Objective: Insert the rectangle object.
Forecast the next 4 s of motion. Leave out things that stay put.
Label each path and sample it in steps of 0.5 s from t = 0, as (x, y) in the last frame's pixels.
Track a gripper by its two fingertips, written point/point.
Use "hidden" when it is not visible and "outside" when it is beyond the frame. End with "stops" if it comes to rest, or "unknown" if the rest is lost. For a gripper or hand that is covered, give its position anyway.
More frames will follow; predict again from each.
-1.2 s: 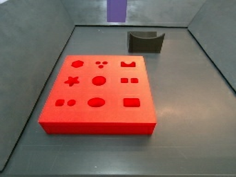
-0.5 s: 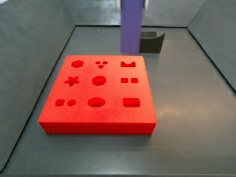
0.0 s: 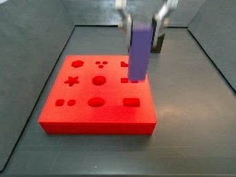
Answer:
purple rectangular block: (140, 52) (135, 72) (135, 78) (137, 82) (137, 83) (136, 84) (134, 85) (132, 85) (134, 88)
gripper: (150, 43)/(128, 43) (146, 64)/(124, 64) (145, 71)/(124, 71) (147, 75)/(126, 75) (147, 76)/(126, 76) (146, 78)/(125, 78) (146, 77)/(125, 77) (142, 78)/(122, 78) (144, 81)/(124, 81)

